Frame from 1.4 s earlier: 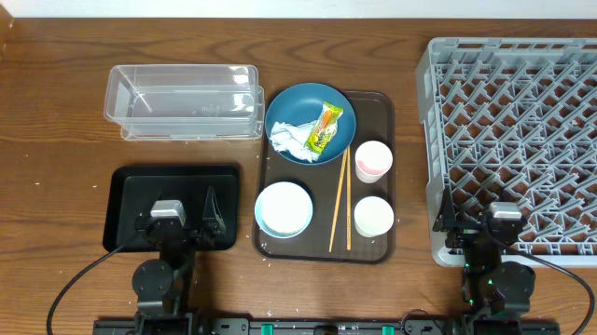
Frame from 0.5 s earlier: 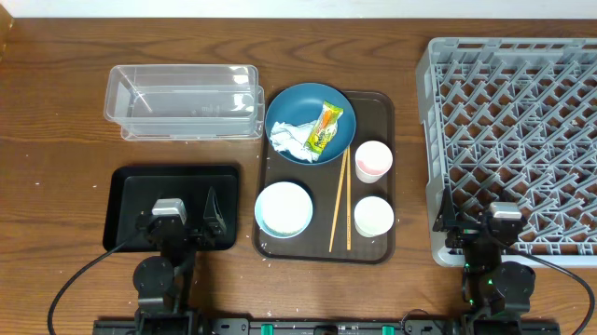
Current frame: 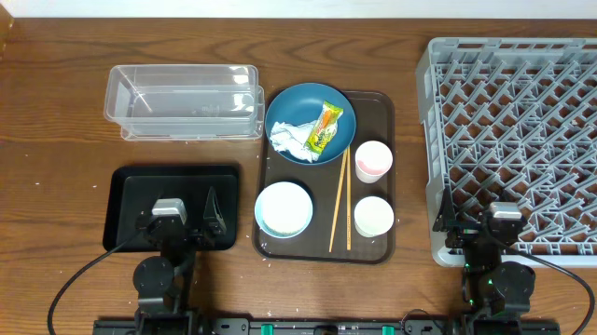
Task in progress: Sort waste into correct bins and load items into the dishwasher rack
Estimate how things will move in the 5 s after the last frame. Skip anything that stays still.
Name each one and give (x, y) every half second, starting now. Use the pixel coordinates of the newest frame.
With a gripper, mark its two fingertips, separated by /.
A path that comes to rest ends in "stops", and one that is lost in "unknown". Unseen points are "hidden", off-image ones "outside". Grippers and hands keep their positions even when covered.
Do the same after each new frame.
yellow-green snack wrapper: (325, 128) (325, 128) (325, 128) (325, 128) (325, 128) (325, 128) (325, 128) (301, 84) (234, 79) (221, 95) (221, 95)
robot's left gripper: (165, 192)/(213, 191) (165, 192)/(213, 191) (170, 192)/(215, 186) (180, 180)/(226, 175) (193, 138)/(238, 139) (280, 100)/(317, 115) (306, 134)/(316, 138) (290, 98)/(290, 98) (206, 88)/(210, 88) (226, 88)/(249, 91) (293, 123)/(314, 136)
robot's right gripper: (447, 189)/(499, 191) (447, 189)/(499, 191) (451, 182)/(503, 185) (450, 155)/(502, 160) (436, 147)/(485, 148) stops

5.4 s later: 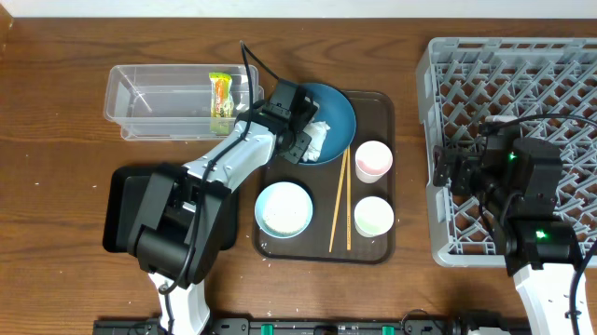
crumpled white napkin: (305, 140) (291, 110) (196, 97) (185, 104) stops
light blue bowl: (284, 209) (284, 209) (284, 209) (284, 209) (284, 209) (284, 209) (281, 208) (279, 206) (263, 199) (229, 185) (206, 176)
white rice: (285, 209) (285, 209) (285, 209) (285, 209) (285, 209) (285, 209) (282, 208) (279, 207) (263, 201) (226, 188) (202, 185)
robot's left gripper: (289, 140)/(297, 145) (274, 101)/(275, 102) (182, 88)/(195, 89) (190, 91)/(218, 94) (259, 137)/(285, 145) (288, 191)/(314, 196) (305, 210)/(327, 216) (310, 217)/(313, 217) (306, 205)/(307, 206) (256, 169)/(257, 169) (220, 169)/(220, 169)

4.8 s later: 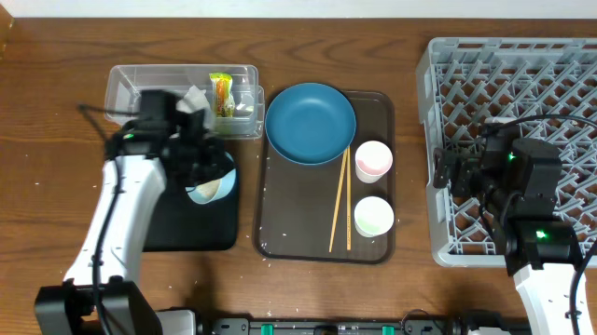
light blue bowl: (209, 177) (203, 175) (196, 174) (191, 172) (188, 165) (191, 168) (257, 172) (285, 189) stops
white rice: (204, 181) (200, 190) (195, 200) (191, 208) (191, 207) stops
robot's left gripper: (231, 166)/(232, 166) (209, 167)/(210, 167) (191, 162)/(191, 162) (187, 160)/(187, 160) (187, 155)/(186, 154) (189, 155)/(189, 155) (268, 163)/(269, 163) (315, 204)/(316, 204) (286, 194)/(299, 199) (179, 220)/(180, 219) (148, 258)/(148, 257)

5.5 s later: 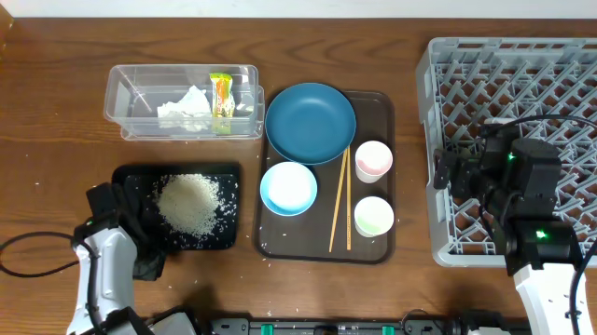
white rice: (189, 203) (198, 184) (202, 173) (202, 164) stops
small black tray: (173, 207) (182, 184) (187, 173) (187, 164) stops
pale green cup: (373, 217) (373, 217) (373, 217) (373, 217) (373, 217) (373, 217) (373, 217) (362, 197) (342, 163) (324, 116) (357, 140)
robot's left gripper: (159, 259)/(160, 257) (171, 230)/(171, 227) (188, 217)/(189, 214) (192, 222)/(194, 219) (209, 186)/(222, 181) (313, 183)/(326, 187) (350, 196)/(362, 203) (357, 216)/(358, 217) (330, 157)/(331, 157) (316, 123)/(317, 122) (347, 145)/(347, 145)
robot's right gripper: (436, 152)/(484, 153) (435, 152)/(484, 153) (436, 152)/(484, 153) (435, 152)/(484, 153) (435, 152)/(484, 153) (435, 152)/(484, 153) (435, 152)/(484, 154) (435, 152)/(484, 154) (421, 154)/(466, 151) (371, 160)/(393, 127) (360, 160)/(376, 121)

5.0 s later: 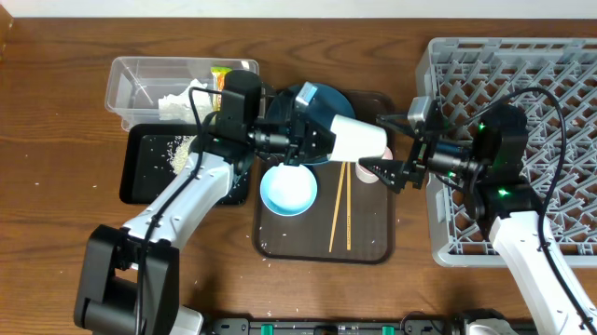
pale green cup: (357, 140) (356, 142) (354, 144) (411, 132) (506, 113) (590, 141) hidden hidden hidden hidden hidden
pink cup: (373, 161) (373, 161) (373, 161) (373, 161) (373, 161) (373, 161) (373, 161) (373, 161) (373, 161) (373, 162) (365, 173)
robot's left gripper: (347, 145)/(347, 145) (347, 147)/(347, 146) (346, 147)/(348, 144) (301, 156)/(313, 153) (223, 146)/(239, 142) (219, 146)/(235, 143) (219, 148)/(235, 144) (218, 149)/(236, 144) (263, 136)/(282, 136) (342, 139)/(360, 145) (354, 166)/(355, 166)
robot's right gripper: (360, 160)/(376, 121) (355, 161)/(364, 131) (355, 161)/(363, 134) (368, 146)/(385, 131) (498, 116)/(525, 122) outside outside outside (523, 97)/(562, 119) (480, 101)/(524, 116) (480, 103)/(524, 118)

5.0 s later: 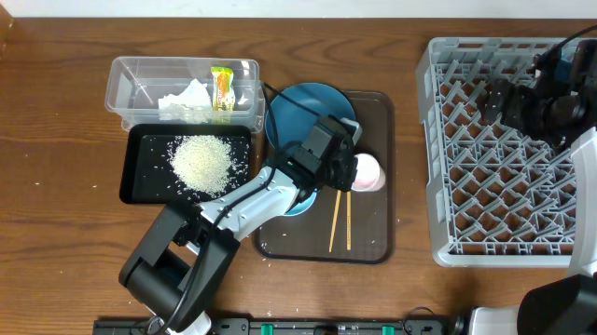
pink cup: (365, 173) (344, 140) (333, 114) (366, 119) (435, 111) (505, 103) (561, 121) (579, 146) (586, 154) stops
robot's left gripper: (354, 166)/(355, 166) (321, 114)/(322, 114) (321, 120)/(322, 120) (325, 128)/(325, 127) (322, 130)/(325, 127) (259, 152)/(271, 148) (225, 135)/(241, 132) (224, 138)/(240, 135) (224, 138)/(240, 135) (215, 157)/(235, 152) (214, 157)/(234, 153)
robot's right gripper: (480, 103)/(524, 118) (459, 105)/(499, 108) (365, 142)/(378, 109) (337, 148)/(342, 116) (340, 141)/(347, 118) (466, 106)/(495, 105) (586, 132)/outside (594, 143)/outside (581, 116)/outside (453, 56)/(495, 65) (344, 89)/(375, 84)

